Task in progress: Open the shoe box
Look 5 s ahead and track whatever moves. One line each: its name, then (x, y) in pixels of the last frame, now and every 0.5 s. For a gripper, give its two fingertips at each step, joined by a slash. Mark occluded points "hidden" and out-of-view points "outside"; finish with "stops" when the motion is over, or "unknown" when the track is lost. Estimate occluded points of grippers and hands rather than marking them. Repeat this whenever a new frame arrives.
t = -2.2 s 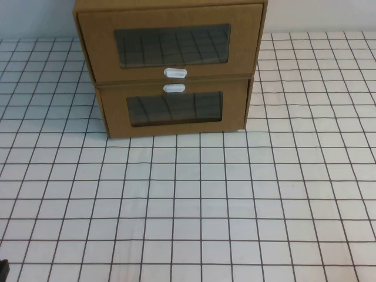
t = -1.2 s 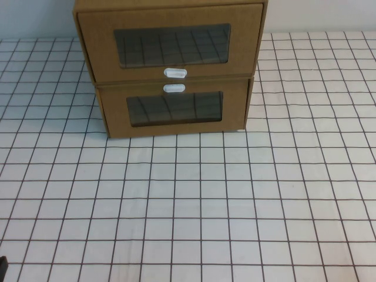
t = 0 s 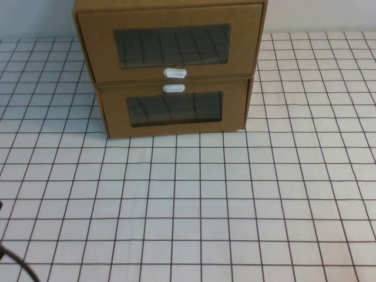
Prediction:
right gripper: outside outside outside outside outside outside outside (278, 137)/(282, 147) (208, 113)/(200, 132) (185, 92)/(176, 116) (181, 83)/(175, 104)

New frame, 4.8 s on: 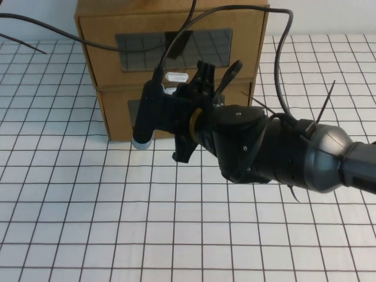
brown cardboard drawer with window and white handle: (173, 48) (174, 52) (174, 53) (174, 52) (174, 51) (176, 55) (181, 68) (186, 81) (189, 93) (190, 98) (190, 98)
right gripper: (182, 86)/(175, 108) (181, 78)/(175, 99) (181, 75)/(177, 94) (180, 74)/(177, 90) (177, 73)/(175, 85) (178, 84)/(176, 93) (183, 114)/(181, 124) (187, 145)/(186, 155) (197, 165)/(190, 186) outside outside

